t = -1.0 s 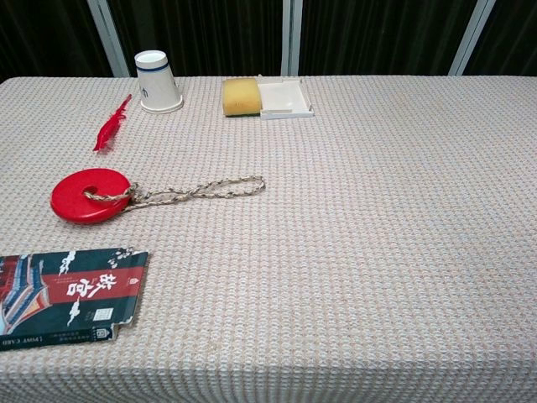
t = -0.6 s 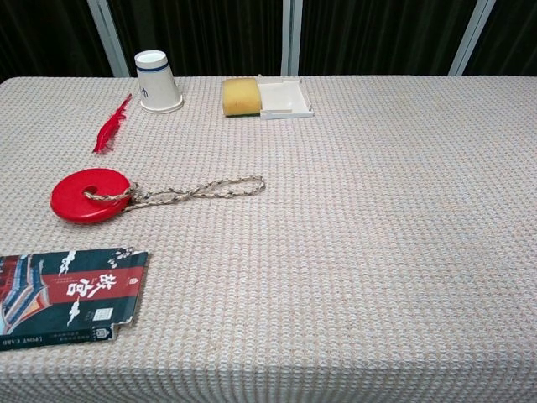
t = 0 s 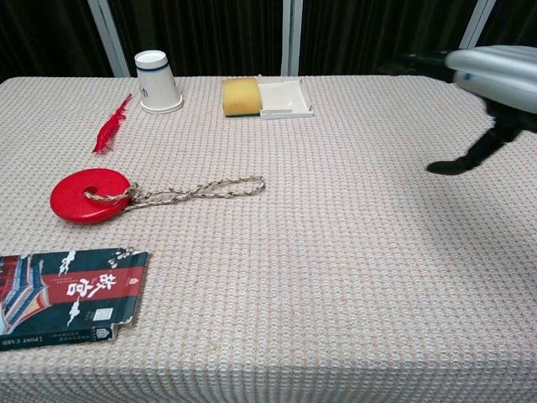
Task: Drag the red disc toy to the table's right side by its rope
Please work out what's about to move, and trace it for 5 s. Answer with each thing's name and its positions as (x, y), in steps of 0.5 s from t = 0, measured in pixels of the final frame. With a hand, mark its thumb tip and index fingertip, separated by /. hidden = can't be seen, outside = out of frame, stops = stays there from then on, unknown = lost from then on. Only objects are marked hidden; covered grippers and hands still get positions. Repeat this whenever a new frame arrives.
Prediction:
red disc toy with rope: (92, 196) (92, 196) (92, 196) (92, 196) (92, 196) (92, 196) (96, 195) (105, 194) (205, 188) (363, 172) (463, 162)
five-fingered robot hand: (428, 168)/(379, 70) (272, 196)/(223, 118) (215, 217)/(173, 151) (215, 217)/(176, 151) (218, 212)/(181, 146) (223, 208)/(191, 153) (244, 187)/(225, 155) (290, 142)/(285, 126) (339, 107)/(341, 101) outside outside

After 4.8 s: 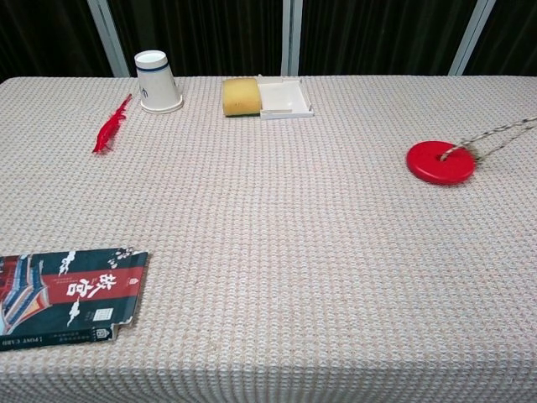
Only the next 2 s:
red disc toy with rope: (441, 163) (495, 160) stops
five-fingered robot hand: outside outside (466, 45)/(472, 34) (496, 109)/(463, 23) outside

